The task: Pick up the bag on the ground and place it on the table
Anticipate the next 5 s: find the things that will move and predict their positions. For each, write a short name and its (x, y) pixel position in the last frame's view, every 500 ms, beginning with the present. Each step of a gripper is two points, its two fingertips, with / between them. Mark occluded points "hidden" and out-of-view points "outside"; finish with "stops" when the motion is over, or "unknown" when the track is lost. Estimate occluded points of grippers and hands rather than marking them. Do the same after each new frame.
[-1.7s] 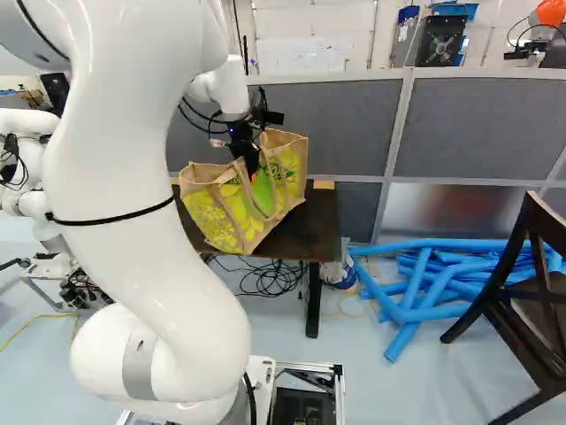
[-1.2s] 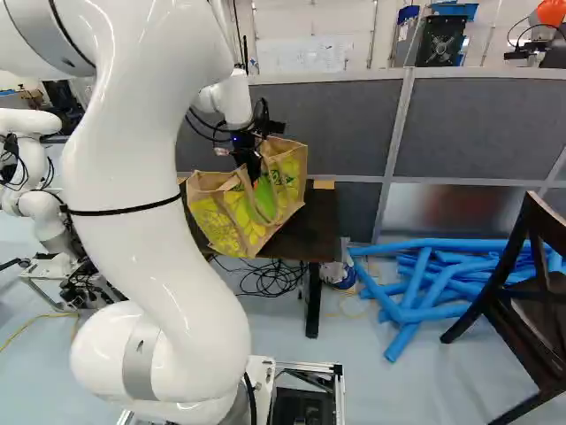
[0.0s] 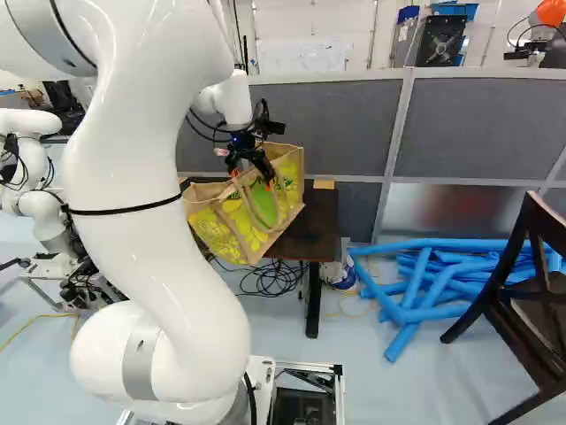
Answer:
yellow and green patterned tote bag: (245, 204) (245, 204) (245, 204) (245, 204) (245, 204) (248, 199) (252, 192) (257, 184) (262, 177) (264, 173) (266, 170)
robot's right gripper: (241, 184)/(270, 193) (238, 178)/(268, 188) (234, 175)/(265, 184) (228, 170)/(261, 178) stops

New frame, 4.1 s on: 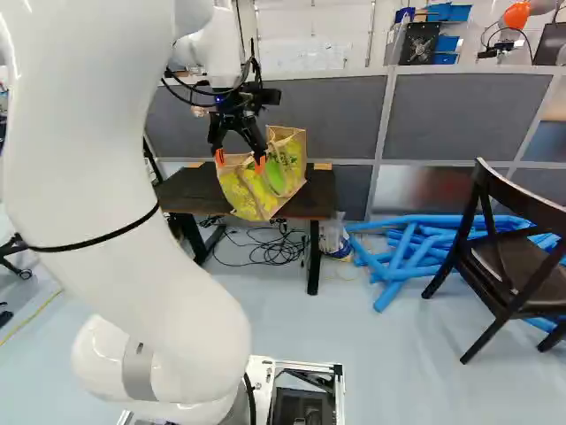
robot's right gripper: (227, 169)/(261, 176) (227, 169)/(261, 176) (227, 169)/(261, 176) (228, 169)/(261, 177) (230, 172)/(264, 181) (233, 176)/(267, 186) (238, 181)/(272, 191) (242, 186)/(276, 196) (245, 191)/(280, 198) (246, 195)/(282, 200) (246, 197)/(283, 201)

